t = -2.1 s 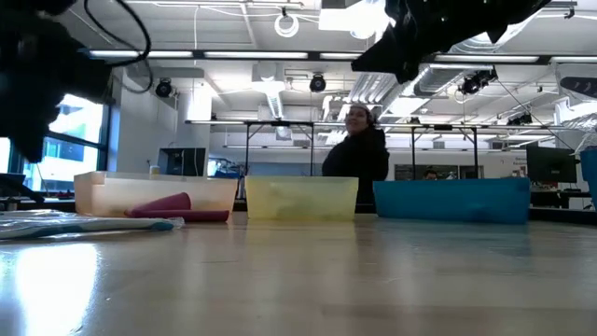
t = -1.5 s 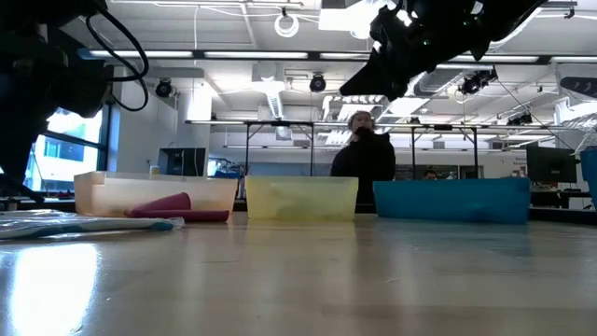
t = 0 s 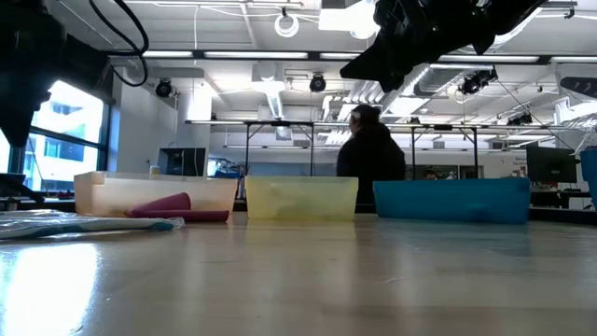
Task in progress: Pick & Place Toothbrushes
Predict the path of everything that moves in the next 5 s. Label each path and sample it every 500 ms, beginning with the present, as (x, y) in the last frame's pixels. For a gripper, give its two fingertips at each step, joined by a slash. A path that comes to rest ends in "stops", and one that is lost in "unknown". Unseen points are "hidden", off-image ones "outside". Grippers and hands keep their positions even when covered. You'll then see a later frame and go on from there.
wrapped blue toothbrush: (14, 217) (14, 217) (14, 217) (14, 217) (14, 217) (12, 217) (56, 189) (146, 132) (193, 71) (201, 83) (196, 114)
wrapped green toothbrush: (19, 219) (19, 219) (19, 219) (19, 219) (19, 219) (19, 219) (21, 219) (33, 214) (45, 217) stops
robot's left gripper: (18, 143)/(18, 143) (17, 149)/(16, 145) (18, 173)/(19, 172) outside outside outside (78, 191)/(79, 190) (178, 115)/(178, 115) (217, 43)/(217, 42) (225, 69)/(225, 69) (211, 106)/(211, 106)

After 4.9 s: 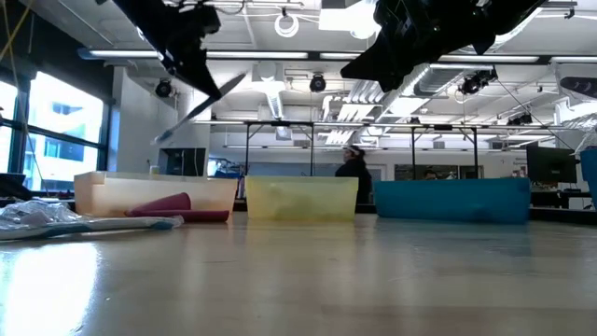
wrapped blue toothbrush: (200, 109) (181, 133) (162, 156) (169, 169) (169, 175) (166, 192) (167, 203) stops
robot's left gripper: (218, 98)/(218, 98) (192, 120)/(193, 120) (175, 146)/(176, 146) (176, 168)/(177, 168) (172, 176)/(175, 177) (173, 174)/(179, 177) (190, 177)/(192, 176) (201, 130)/(196, 131) (154, 110)/(135, 110) (149, 99)/(124, 100) (169, 89)/(165, 78)
robot's right gripper: (342, 73)/(342, 73) (342, 73)/(342, 73) (342, 73)/(342, 73) (342, 73)/(342, 73) (342, 74)/(342, 74) (342, 74)/(342, 74) (342, 74)/(342, 74) (342, 74)/(342, 74) (342, 74)/(342, 74) (340, 66)/(340, 66) (338, 57)/(338, 57)

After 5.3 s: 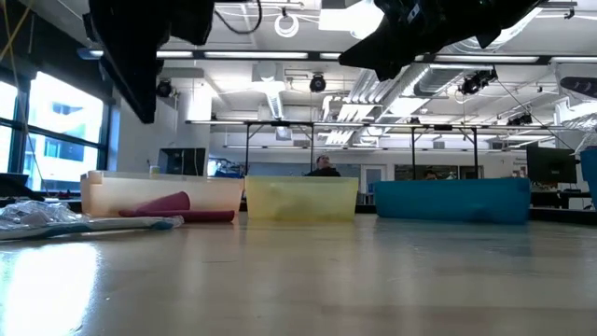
wrapped blue and white toothbrush: (81, 227) (81, 227) (81, 227) (78, 227) (82, 227) (94, 227) (122, 219) (179, 175) (215, 138) (206, 138) (178, 145)
wrapped green toothbrush: (45, 217) (45, 217) (45, 217) (45, 217) (45, 217) (45, 217) (49, 217) (64, 217) (75, 217) stops
robot's left gripper: (150, 120)/(152, 110) (126, 180)/(138, 179) (118, 205)/(127, 208) (101, 227)/(109, 231) (102, 231)/(110, 235) (121, 234)/(123, 234) (163, 219)/(165, 219) (228, 169)/(229, 168) (256, 116)/(256, 115) (246, 110)/(247, 109) (201, 138)/(202, 138)
robot's right gripper: (339, 59)/(339, 60) (341, 63)/(341, 63) (340, 62)/(340, 62) (340, 62)/(340, 62) (340, 62)/(340, 62) (340, 62)/(340, 62) (341, 64)/(341, 64) (345, 72)/(345, 72) stops

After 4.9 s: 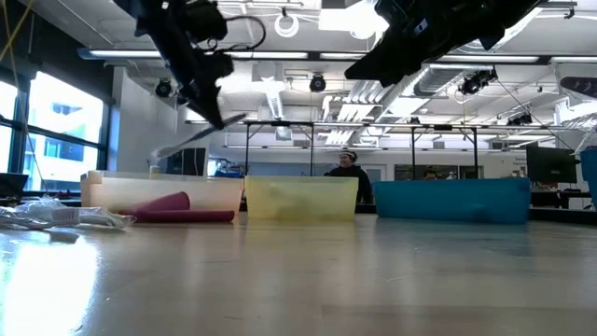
wrapped blue and white toothbrush: (199, 137) (166, 163) (166, 168) (164, 192) (163, 200) stops
robot's left gripper: (220, 128)/(220, 128) (177, 162)/(178, 162) (173, 166)/(176, 166) (174, 165)/(179, 166) (190, 159)/(192, 161) (203, 144)/(204, 147) (197, 117)/(197, 117) (133, 126)/(133, 126) (105, 130)/(104, 130) (82, 161)/(82, 161) (76, 183)/(54, 179)

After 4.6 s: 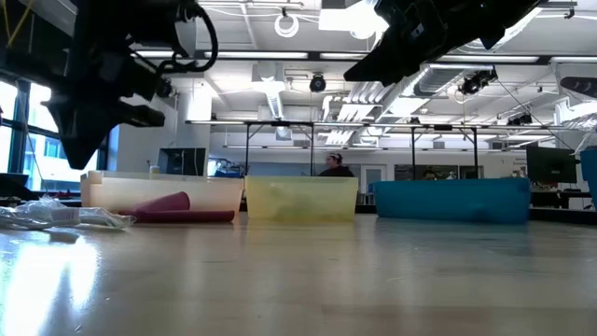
wrapped green toothbrush: (75, 217) (75, 217) (72, 217) (68, 217) (73, 217) (97, 200) (145, 148) (207, 103) (261, 107) (296, 124) (301, 159)
robot's left gripper: (77, 166)/(76, 166) (82, 187)/(55, 183) (83, 204)/(53, 201) (48, 221)/(15, 219) (45, 222)/(42, 222) (74, 210)/(72, 210) (121, 157)/(120, 157) (201, 94)/(200, 94) (254, 98)/(255, 97) (293, 136)/(293, 135) (296, 169)/(297, 169)

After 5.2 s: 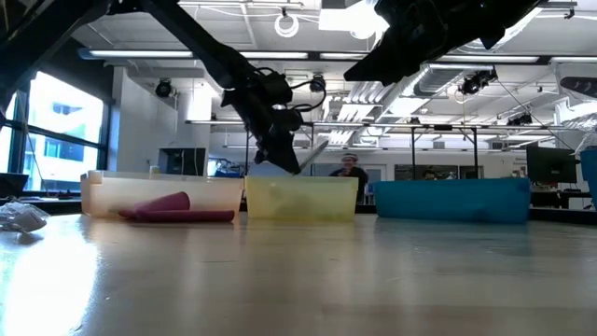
wrapped green toothbrush: (302, 167) (298, 202) stops
robot's left gripper: (296, 173)/(296, 172) (294, 174)/(297, 171) (291, 171)/(294, 169) (307, 145)/(306, 146) (260, 127)/(256, 129) (198, 96)/(188, 94) (183, 88)/(169, 85) (176, 82)/(160, 76) (111, 130)/(95, 126) (37, 169)/(20, 167) (20, 171)/outside
robot's right gripper: (345, 77)/(345, 77) (345, 77)/(345, 77) (345, 77)/(345, 77) (346, 78)/(345, 78) (351, 92)/(351, 92) (346, 83)/(346, 84) (347, 85)/(347, 85) (345, 89)/(345, 89) (340, 113)/(340, 113) (332, 95)/(332, 95) (335, 97)/(335, 98)

